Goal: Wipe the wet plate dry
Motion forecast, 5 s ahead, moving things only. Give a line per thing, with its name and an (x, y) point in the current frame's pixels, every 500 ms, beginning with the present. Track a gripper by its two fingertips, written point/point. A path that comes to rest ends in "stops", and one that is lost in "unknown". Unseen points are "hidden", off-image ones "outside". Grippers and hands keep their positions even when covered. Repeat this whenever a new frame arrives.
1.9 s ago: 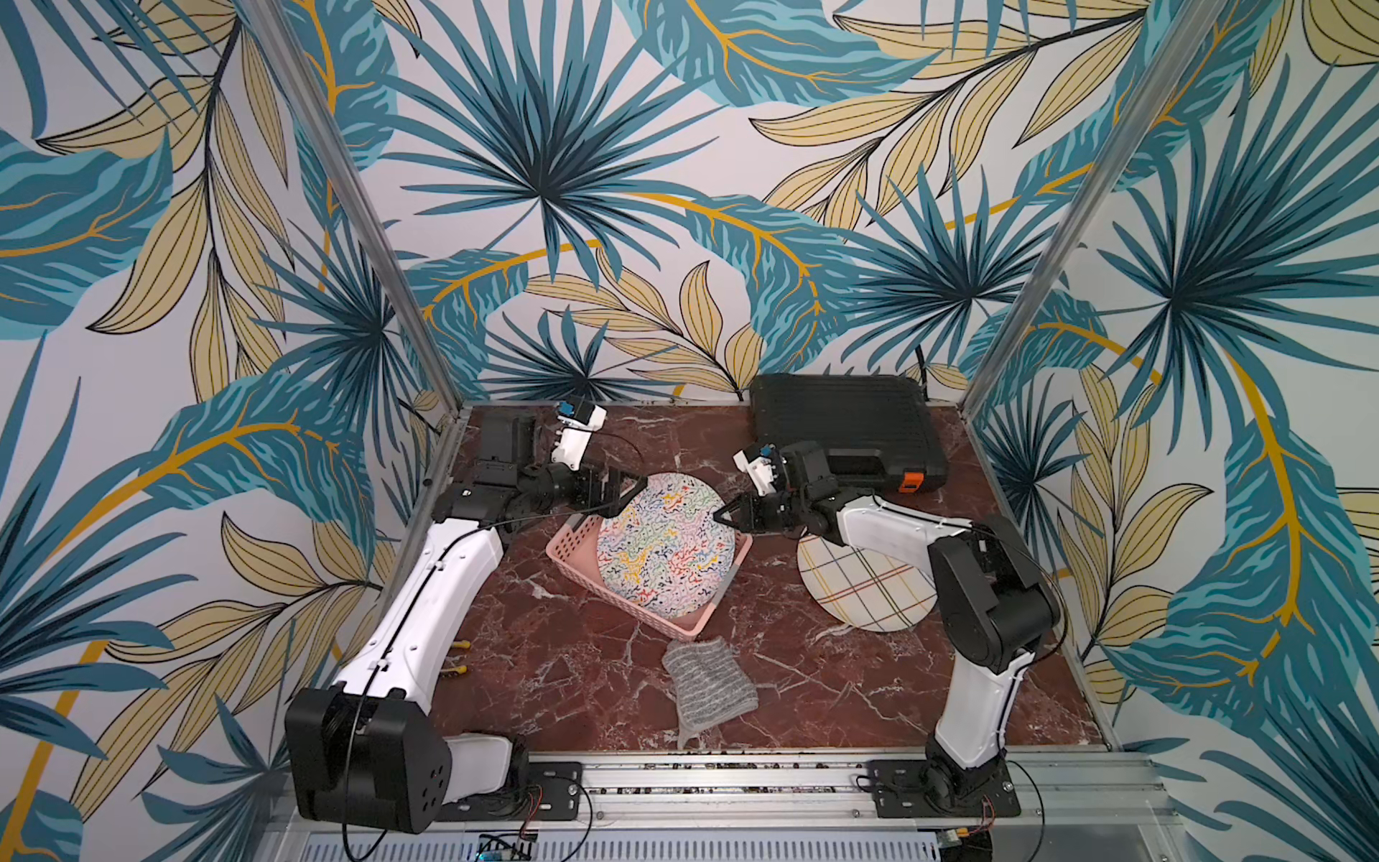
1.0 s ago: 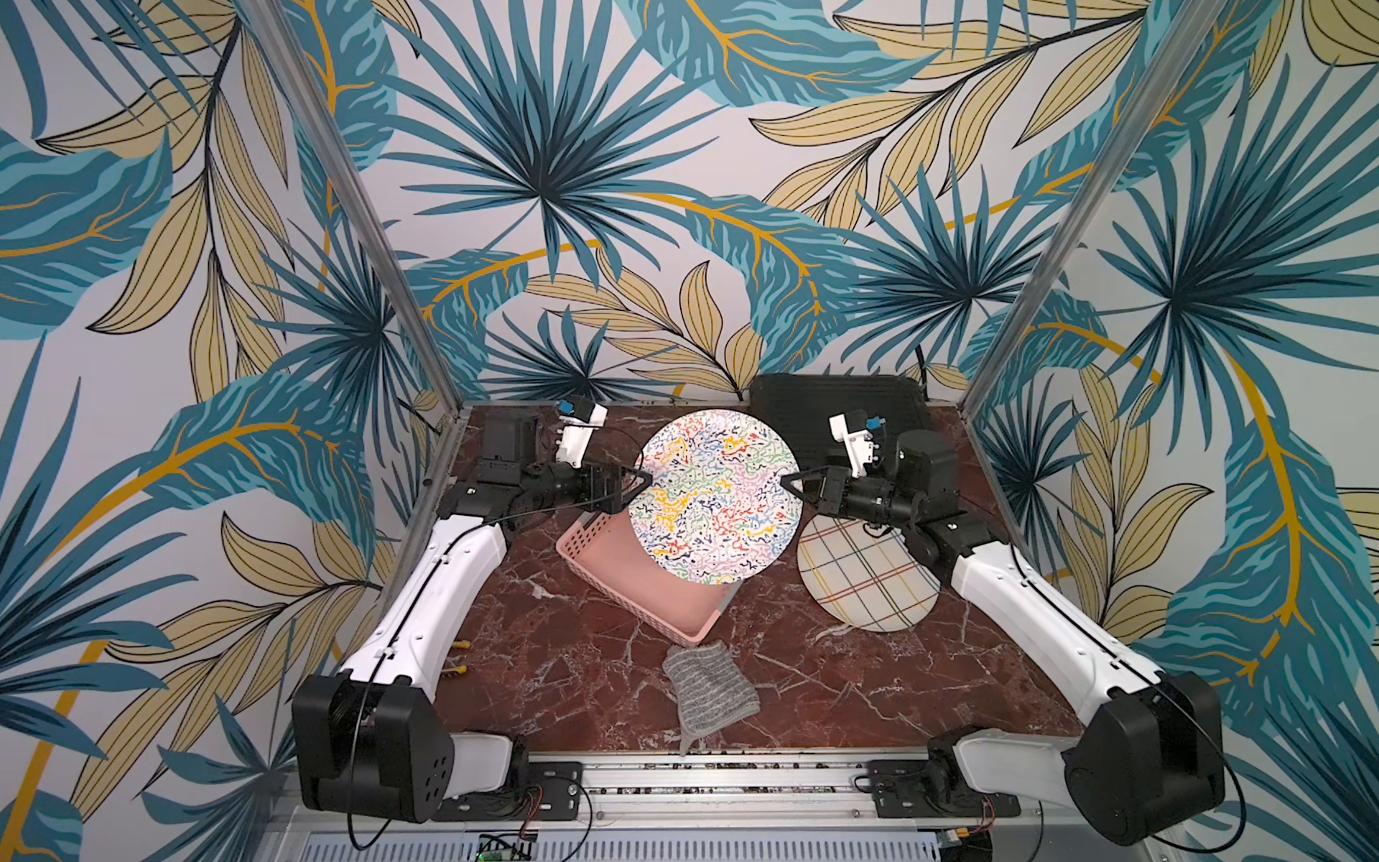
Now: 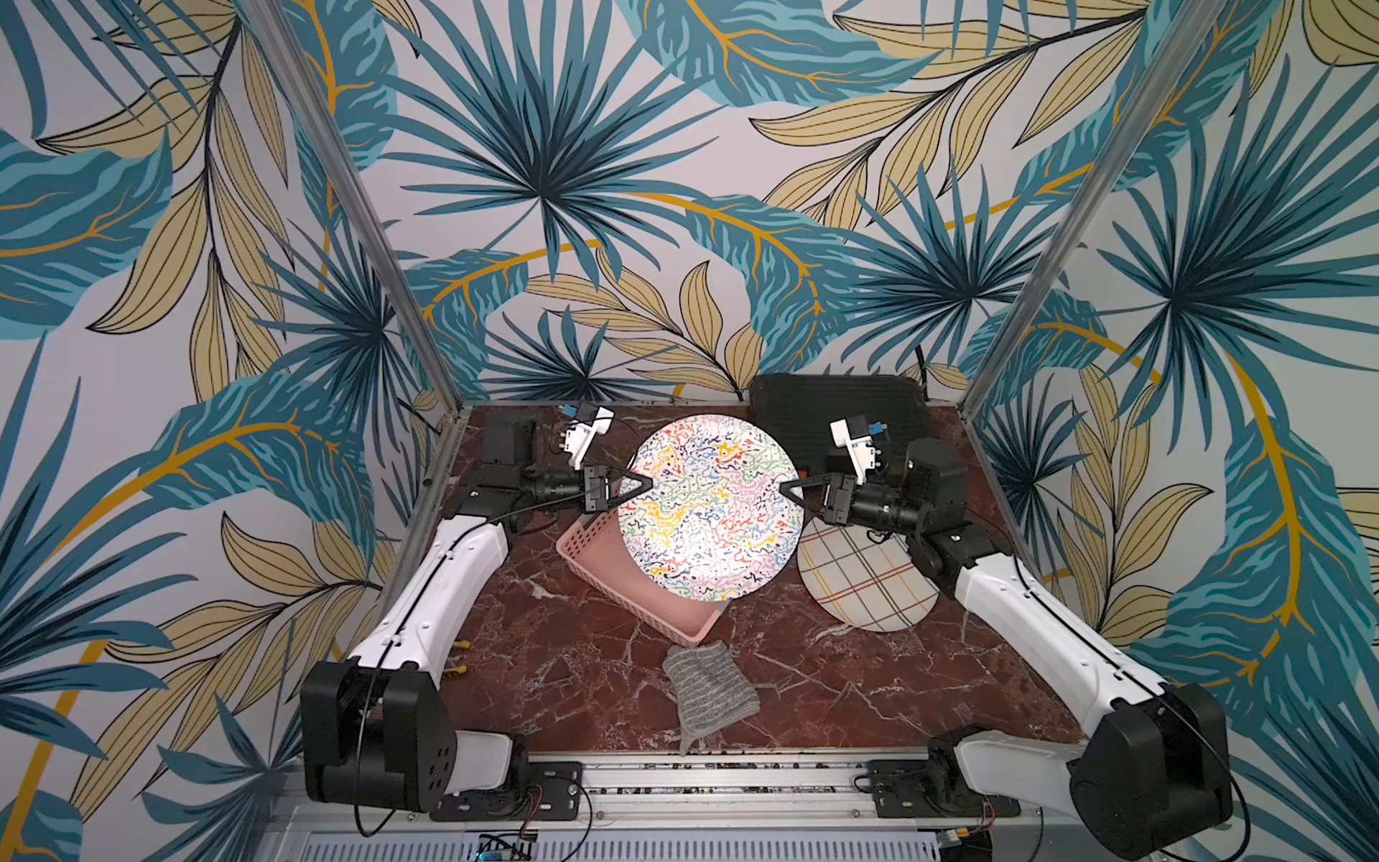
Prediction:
multicolored speckled plate: (711, 506) (695, 490) (680, 481) (679, 481) (684, 491) (690, 502) stops
gray cloth: (709, 690) (709, 690) (709, 692) (707, 690) (689, 585) (670, 473) (706, 447) (694, 456) (697, 485) (728, 514) (635, 545)
left gripper: (653, 481)/(651, 487) (639, 470)/(637, 477) (626, 466)/(624, 472) (625, 465)/(623, 472) (632, 471)/(630, 478) (640, 477)/(638, 484) stops
right gripper: (778, 485)/(782, 491) (778, 547)/(784, 560) (689, 680)/(704, 703) (693, 692)/(702, 705) (684, 593)/(692, 603) (674, 487)/(681, 494) (705, 456)/(711, 462) (693, 463)/(700, 469) (698, 490)/(704, 497) (730, 518)/(735, 526) (635, 544)/(642, 553)

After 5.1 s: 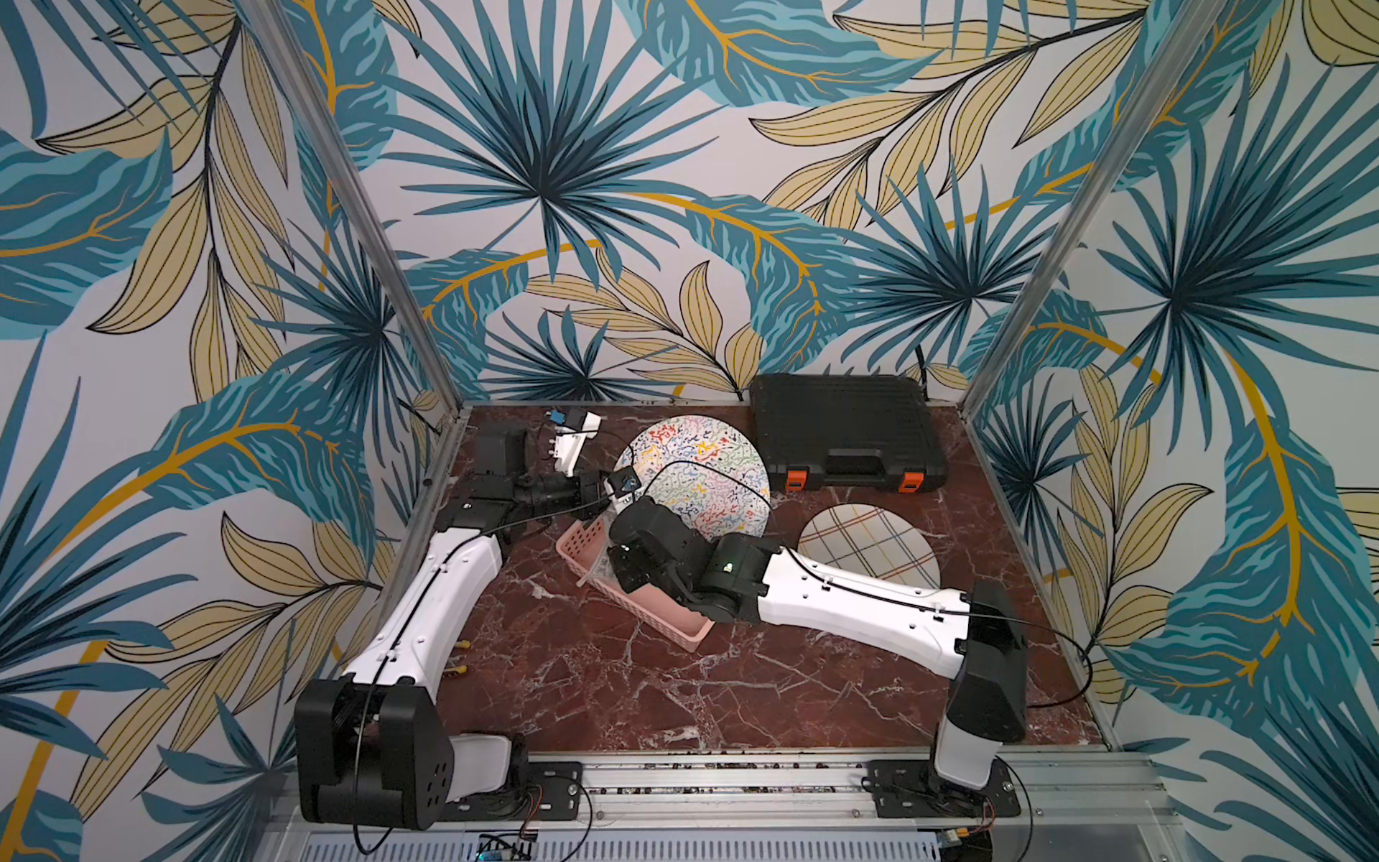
multicolored speckled plate: (692, 500) (689, 500) (702, 516) (713, 551) (715, 555) (715, 558) (707, 550) (694, 532) (691, 504) (688, 482) (686, 469)
gray cloth: (610, 552) (728, 556) (803, 465) (717, 425) (671, 443) (699, 453) (735, 456) (767, 457) (771, 511) (768, 547) (744, 561)
left gripper: (640, 478)/(638, 485) (638, 481)/(636, 487) (650, 491)/(648, 497) (667, 517)/(665, 523) (672, 519)/(670, 525) (677, 519)/(674, 525) (671, 506)/(668, 513) (657, 485)/(655, 491) (647, 457)/(645, 463) (640, 438)/(638, 445) (635, 430)/(633, 437)
right gripper: (610, 550)/(616, 558) (728, 562)/(733, 571) (811, 465)/(813, 474) (721, 409)/(723, 416) (672, 438)/(676, 445) (709, 455)/(712, 461) (745, 461)/(747, 467) (769, 468)/(771, 474) (775, 494)/(777, 501) (768, 519)/(770, 526) (744, 538)/(746, 545)

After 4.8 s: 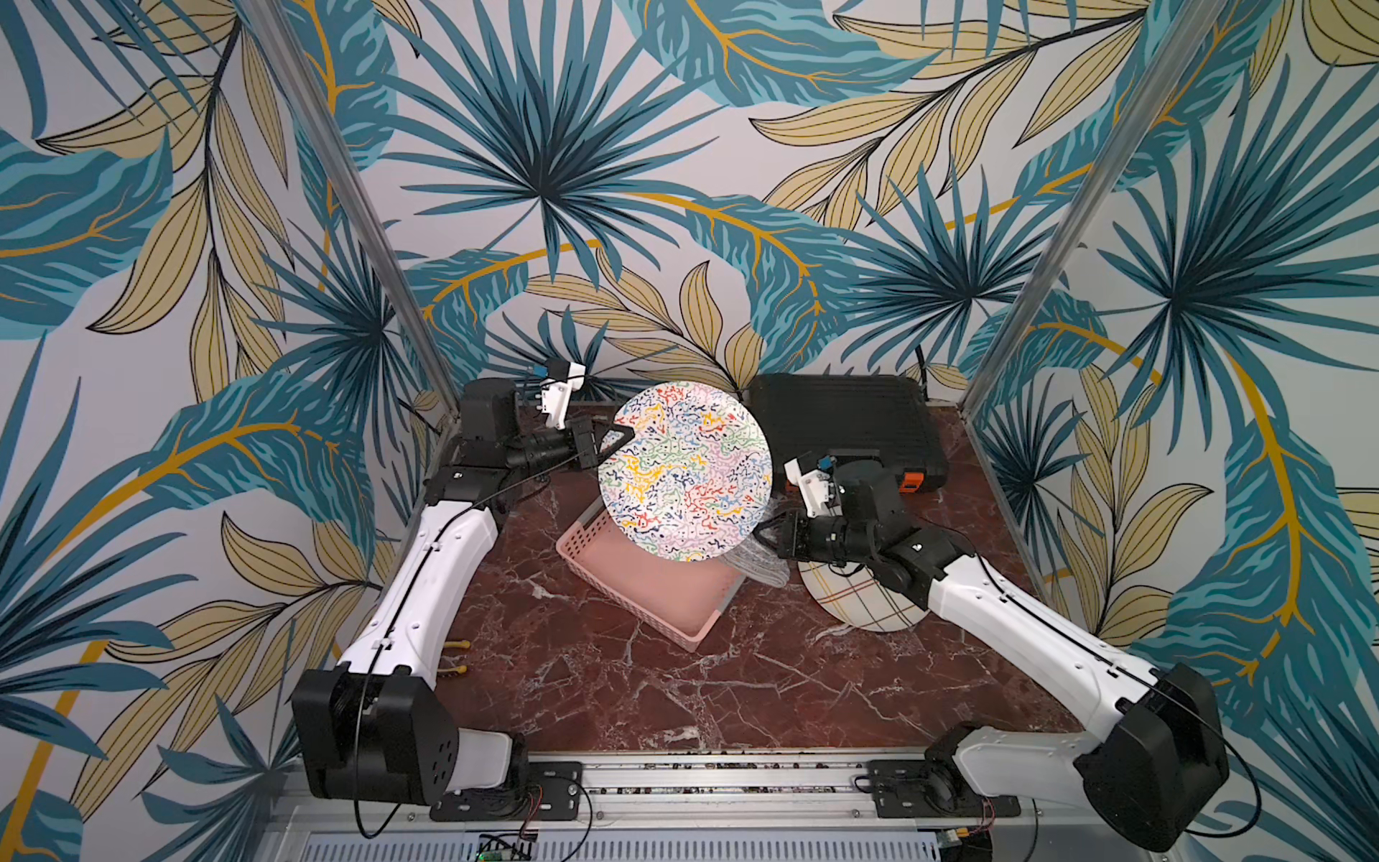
gray cloth: (758, 556) (723, 568) (689, 577) (652, 572) (618, 551) (594, 527) (615, 498) (679, 515) (758, 621) (765, 669) (767, 666)
right gripper: (754, 530)/(756, 537) (728, 549)/(732, 557) (699, 575)/(704, 584) (661, 581)/(667, 588) (622, 562)/(629, 569) (599, 542)/(605, 549) (623, 506)/(629, 511) (688, 514)/(692, 519) (757, 618)/(762, 629) (741, 646)/(751, 668) (763, 569)/(772, 592)

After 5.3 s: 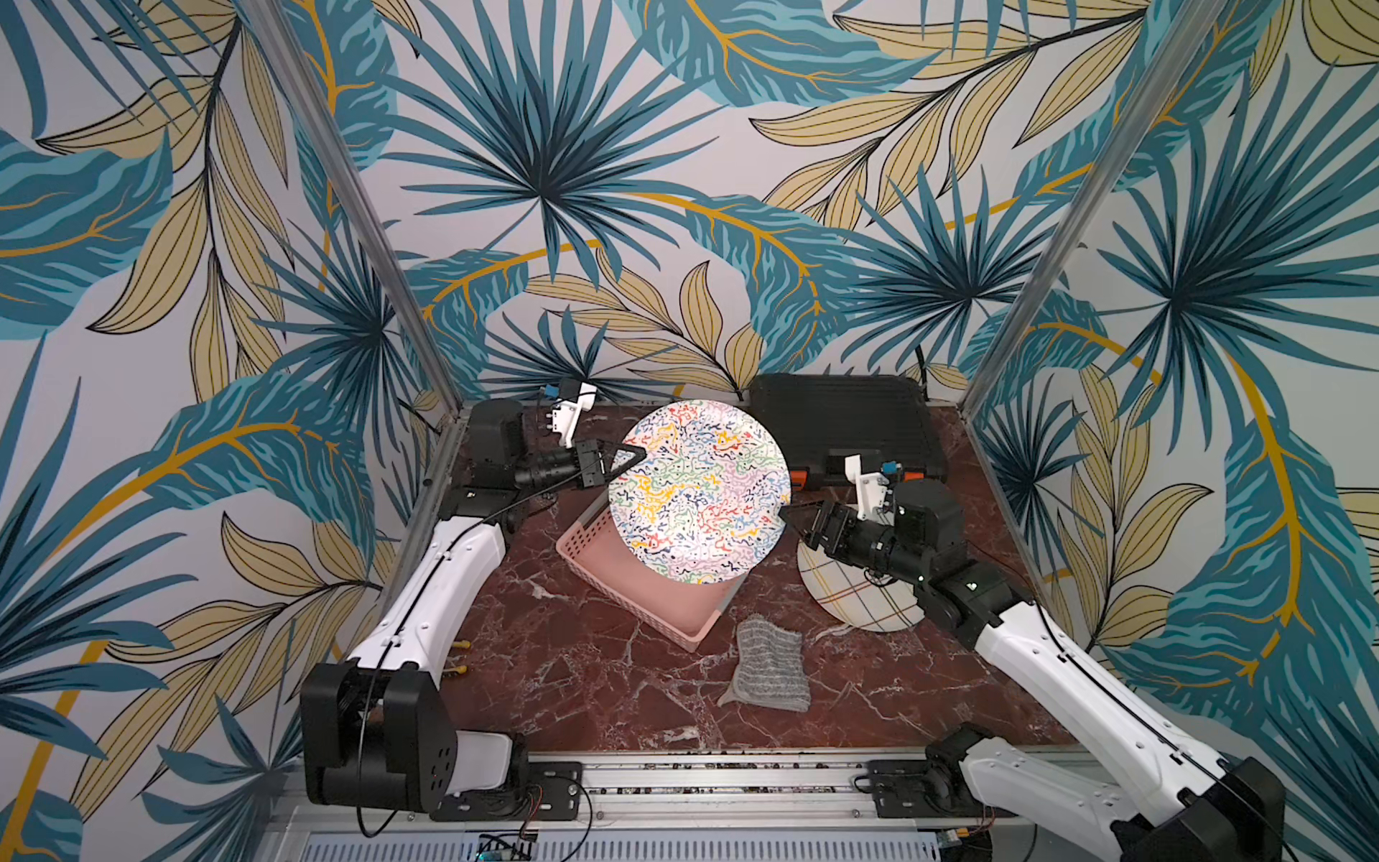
multicolored speckled plate: (700, 491) (713, 503) (741, 501) (838, 528) (868, 552) (874, 552) (871, 556) (867, 565) stops
left gripper: (646, 450)/(644, 457) (661, 459)/(659, 465) (663, 455)/(659, 464) (651, 446)/(642, 459) (649, 446)/(641, 459) (649, 446)/(640, 459) (648, 446)/(640, 459) (647, 446)/(640, 459) (641, 448)/(634, 461) (603, 472)/(595, 491) (554, 504)/(543, 532)
right gripper: (780, 509)/(789, 524) (765, 492)/(769, 500) (793, 494)/(796, 500) (880, 538)/(883, 546) (905, 568)/(908, 577) (910, 567)/(912, 575) (908, 570)/(913, 583) (905, 584)/(917, 607) (920, 582)/(933, 606) (911, 559)/(919, 585) (883, 534)/(886, 560)

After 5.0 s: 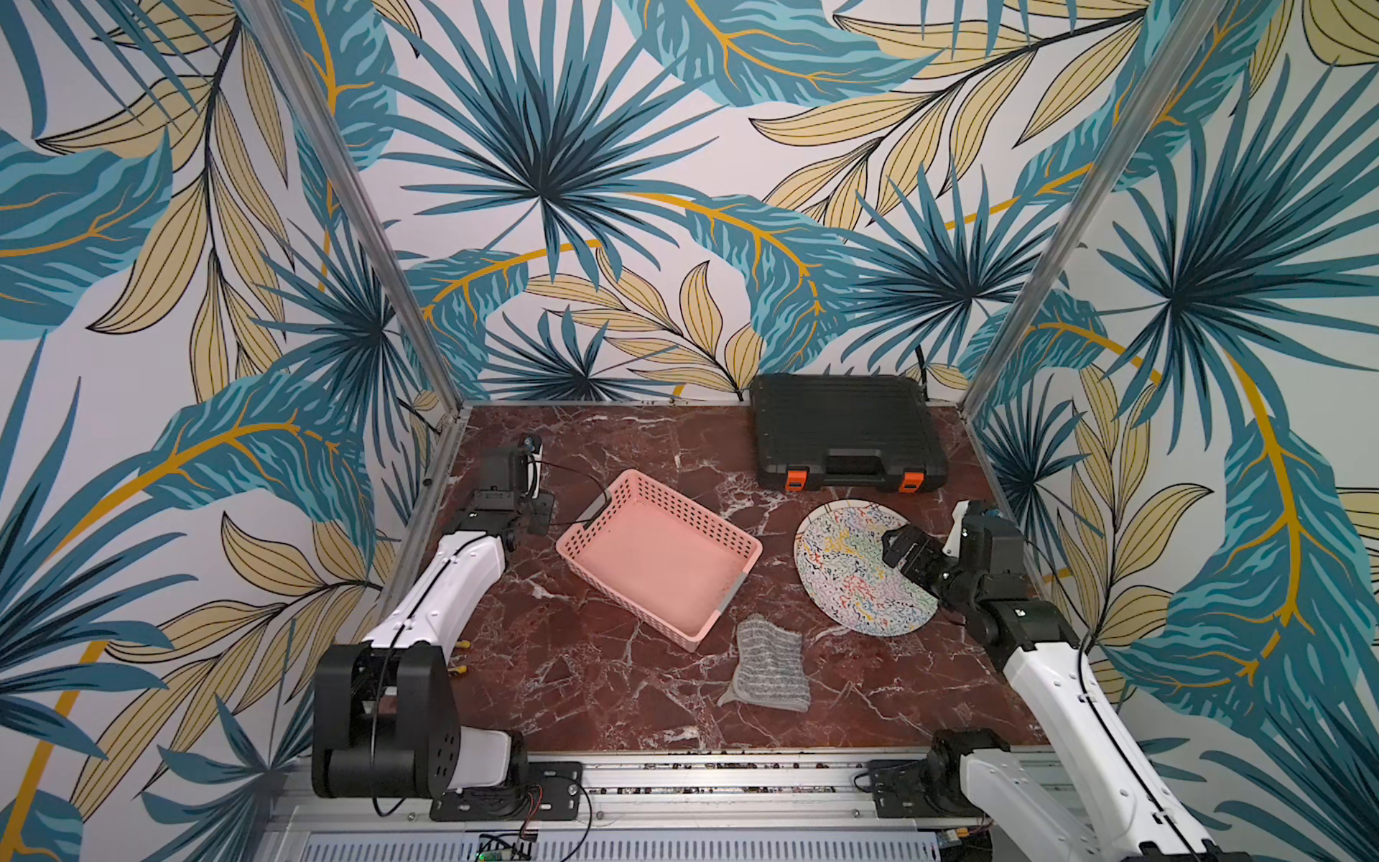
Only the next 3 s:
pink plastic basket: (659, 560) (668, 563) (681, 568) (693, 571) stops
left gripper: (554, 504)/(543, 532) (568, 533)/(555, 565) (590, 563)/(571, 599) (596, 555)/(583, 588) (593, 538)/(587, 571) (587, 532)/(584, 564) (586, 528)/(584, 560)

